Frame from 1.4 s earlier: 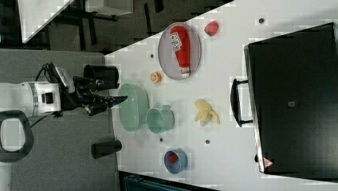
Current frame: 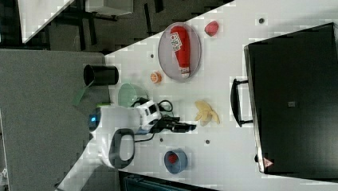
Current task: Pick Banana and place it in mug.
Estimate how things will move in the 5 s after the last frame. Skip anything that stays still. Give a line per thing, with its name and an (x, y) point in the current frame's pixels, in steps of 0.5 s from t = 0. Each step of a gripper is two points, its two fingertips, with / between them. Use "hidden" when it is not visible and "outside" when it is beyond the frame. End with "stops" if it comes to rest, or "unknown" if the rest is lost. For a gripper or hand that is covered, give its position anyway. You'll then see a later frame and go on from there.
yellow peeled toy banana: (206, 112) (206, 112) (201, 117) (188, 115) (175, 113) (158, 114) (134, 120) (126, 123) (134, 123) (146, 120) (156, 118)
robot gripper: (196, 127)/(180, 119) (209, 116)/(194, 112) (215, 122)/(202, 118) (201, 120)/(190, 117) (187, 118)/(179, 116) (169, 119)/(161, 117) (143, 127)/(134, 124) (134, 131)/(125, 128) (137, 130)/(128, 125) (142, 126)/(131, 119) (146, 123)/(134, 113)

